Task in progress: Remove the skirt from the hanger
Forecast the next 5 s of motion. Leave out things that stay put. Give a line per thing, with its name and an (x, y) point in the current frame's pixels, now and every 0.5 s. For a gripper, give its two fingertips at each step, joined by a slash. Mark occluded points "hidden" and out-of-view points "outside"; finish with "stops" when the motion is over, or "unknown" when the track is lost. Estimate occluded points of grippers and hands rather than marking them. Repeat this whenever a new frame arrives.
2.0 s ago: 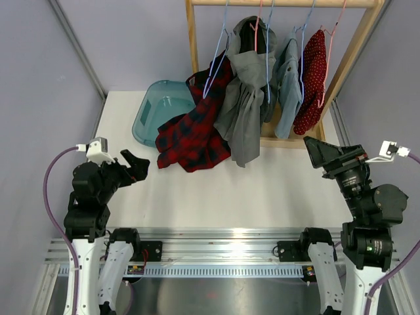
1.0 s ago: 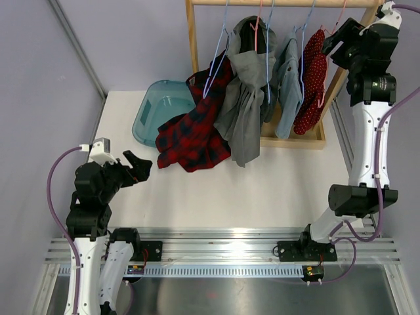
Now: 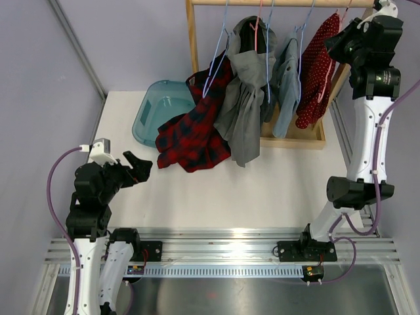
red polka-dot skirt: (316, 71) (326, 111) (320, 154) (302, 166) (299, 167) (306, 195) (278, 220) (210, 188) (122, 90) (157, 92) (170, 106)
pink wire hanger: (333, 46) (353, 87) (347, 129) (338, 145) (339, 146) (356, 142) (358, 126) (334, 114) (328, 111) (327, 112) (330, 94)
robot's left gripper: (131, 166)/(151, 162) (140, 143)/(161, 143) (248, 172)/(267, 194) (278, 187)/(295, 215) (302, 207)/(304, 210) (269, 229)/(269, 229) (230, 254)/(230, 254) (181, 143)/(181, 143) (107, 3)/(107, 3) (141, 48)/(161, 46) (116, 71)/(144, 62)
robot's right gripper: (327, 41)/(327, 41) (346, 90)/(346, 90) (327, 130)/(327, 130) (320, 148)/(320, 148) (322, 148)/(322, 148) (337, 142)/(337, 142) (349, 127)/(349, 127) (325, 102)/(325, 102) (317, 107)/(317, 107) (315, 113)/(315, 113) (321, 87)/(321, 87)

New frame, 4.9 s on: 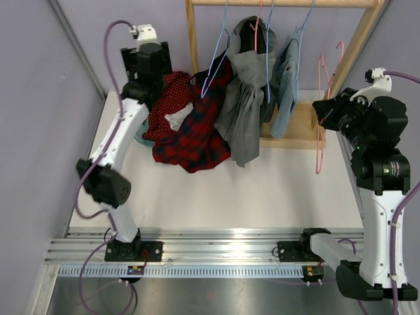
pink wire hanger: (327, 107) (338, 56) (336, 45) (335, 49) (333, 50) (331, 50) (330, 50) (339, 47) stops
light blue denim skirt: (285, 85) (286, 85) (285, 84) (285, 84) (285, 84) (285, 84) (284, 84) (293, 93) (293, 116) (293, 125) (290, 151)
blue wire hanger: (301, 50) (301, 50) (301, 48) (300, 48) (300, 48) (301, 48) (303, 47) (321, 57) (325, 78) (325, 87) (314, 100)
robot's left gripper: (132, 65)/(158, 60) (134, 144)/(161, 141) (132, 167)/(158, 165) (133, 167)/(159, 166) (133, 167)/(159, 166) (134, 167)/(160, 166) (135, 167)/(161, 167) (149, 145)/(176, 148) (257, 148)/(279, 168) (289, 162)/(301, 175) (277, 196)/(277, 196)
robot's right gripper: (316, 103)/(316, 103) (330, 53)/(330, 53) (330, 43)/(330, 43) (321, 55)/(340, 68) (322, 46)/(346, 55) (280, 59)/(300, 65) (292, 65)/(292, 65) (307, 69)/(307, 69) (311, 96)/(311, 96) (310, 110)/(310, 110) (311, 113)/(311, 113)

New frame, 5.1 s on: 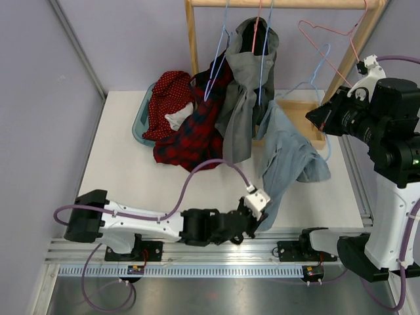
pink wire hanger: (340, 43) (341, 42) (338, 45) (342, 44) (341, 47) (341, 47) (340, 47) (332, 48) (329, 49) (336, 48) (341, 48)
light blue denim skirt: (289, 161) (243, 200) (240, 201) (215, 187) (161, 154) (91, 89) (161, 108) stops
blue wire hanger: (310, 105) (318, 65) (315, 43) (309, 45) (311, 48) (309, 49) (304, 47) (307, 47) (307, 47) (304, 47) (319, 47)
dark gray dotted skirt: (263, 85) (264, 85) (264, 85) (265, 83) (266, 83) (266, 83) (266, 83) (266, 83) (266, 83) (267, 83) (286, 85)
blue wire hanger: (264, 52) (264, 52) (264, 52) (266, 48) (267, 49) (267, 49) (267, 49) (267, 49) (267, 49) (269, 49) (309, 50)
robot's left gripper: (267, 217)/(267, 217) (238, 260)/(238, 260) (237, 259)/(237, 259) (220, 232)/(220, 232) (149, 107)/(149, 107) (146, 17)/(146, 17) (148, 89)/(171, 86) (122, 143)/(148, 139) (123, 170)/(148, 167) stops
robot's right gripper: (310, 113)/(310, 113) (318, 76)/(318, 76) (315, 46)/(315, 46) (303, 63)/(303, 63) (293, 85)/(317, 93) (290, 111)/(312, 118) (290, 94)/(312, 98) (273, 45)/(290, 50) (262, 41)/(274, 45) (262, 47)/(262, 47) (302, 45)/(302, 45)

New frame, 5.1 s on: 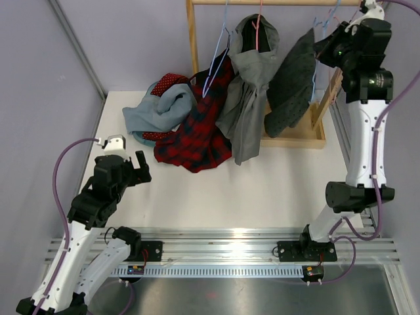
blue wire hanger: (323, 47) (322, 48) (319, 49) (321, 49) (331, 49) (329, 48) (332, 48) (333, 48) (330, 47) stops
dark gray dotted skirt: (291, 85) (297, 116) (289, 137) (295, 153) (302, 155) (302, 149) (292, 168) (282, 207) (277, 219) (269, 213) (232, 175)
blue wire hanger: (320, 50) (322, 74) (320, 92) (321, 105) (324, 107) (325, 107) (322, 96) (319, 73) (313, 55) (306, 47) (306, 47)
robot's left gripper: (122, 170)/(148, 166) (184, 136)/(210, 143) (268, 160)/(289, 178) (302, 180)/(313, 203) (310, 196)/(316, 215) (316, 207)/(318, 211) (299, 222)/(299, 222) (262, 273)/(262, 273) (262, 261)/(262, 261) (243, 246)/(243, 246) (169, 118)/(169, 118)
robot's right gripper: (315, 46)/(315, 46) (313, 76)/(313, 76) (316, 100)/(316, 100) (315, 107)/(315, 107) (316, 106)/(316, 106) (316, 105)/(316, 105) (313, 100)/(313, 100) (320, 62)/(320, 62) (303, 45)/(303, 45) (299, 45)/(299, 45) (291, 77)/(307, 89)

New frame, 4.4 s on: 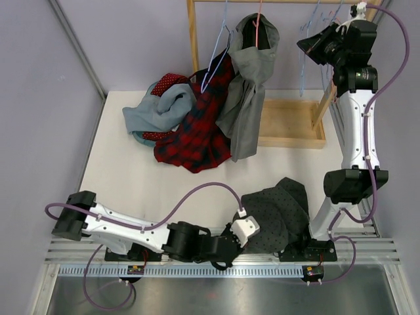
blue wire hanger: (326, 46) (328, 47) (329, 48) (331, 49) (328, 49) (330, 49) (332, 49) (335, 49) (335, 49) (332, 47) (331, 47)
dark gray dotted skirt: (274, 218) (237, 180) (199, 141) (162, 103) stops
blue wire hanger: (306, 47) (306, 47) (306, 47) (306, 47) (315, 48) (317, 49) (317, 49) (315, 49) (312, 49) (309, 47) (307, 47)
gray pleated skirt: (248, 88) (248, 89) (248, 89) (248, 90) (248, 90) (248, 90) (249, 89) (255, 91) (268, 99) (279, 120) (287, 133)
pink wire hanger: (257, 44) (257, 45) (257, 45) (257, 46) (257, 46) (257, 46) (257, 45) (262, 45) (274, 52) (290, 72) (301, 79)
robot's left gripper: (245, 249)/(245, 249) (177, 128)/(177, 128) (132, 21)/(132, 21) (161, 80)/(182, 76) (144, 124)/(169, 122) (133, 171)/(158, 167) (133, 171)/(158, 167) (136, 171)/(161, 168) (160, 162)/(185, 166) (266, 155)/(289, 175) (296, 172)/(296, 172)
robot's right gripper: (300, 44)/(300, 44) (290, 75)/(306, 87) (287, 106)/(303, 116) (290, 98)/(306, 103) (282, 40)/(297, 45) (254, 40)/(270, 44) (248, 38)/(249, 39) (254, 31)/(254, 31) (267, 45)/(267, 45) (281, 71)/(281, 71) (295, 79)/(295, 79)

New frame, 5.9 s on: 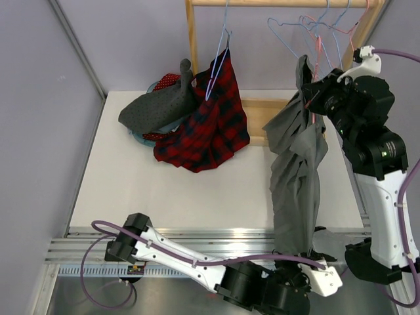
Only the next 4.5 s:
blue wire hanger: (304, 46) (316, 47) (315, 48) (314, 50) (310, 49) (308, 48) (310, 49) (314, 50) (311, 49) (318, 50)
gray pleated skirt: (297, 156) (303, 109) (296, 144) (290, 188) (285, 213) (290, 227) (294, 229) (292, 230) (266, 193) (284, 219)
pink wire hanger: (314, 89) (314, 67) (324, 116) (309, 160) (311, 193) (301, 193) (303, 197) (303, 198) (285, 167) (293, 195)
robot's left gripper: (305, 259)/(305, 259) (286, 268)/(294, 300) (213, 149)/(240, 174) (222, 127)/(246, 151) (203, 127)/(223, 154) (186, 126)/(203, 158) (206, 141)/(214, 160) (216, 164)/(216, 164) (191, 124)/(191, 124) (129, 77)/(129, 77)
robot's right gripper: (305, 85)/(305, 85) (309, 51)/(309, 51) (310, 109)/(310, 109) (285, 162)/(285, 162) (297, 197)/(297, 197) (290, 202)/(290, 202) (293, 208)/(293, 208) (295, 208)/(295, 208) (284, 183)/(284, 183) (286, 195)/(286, 195)

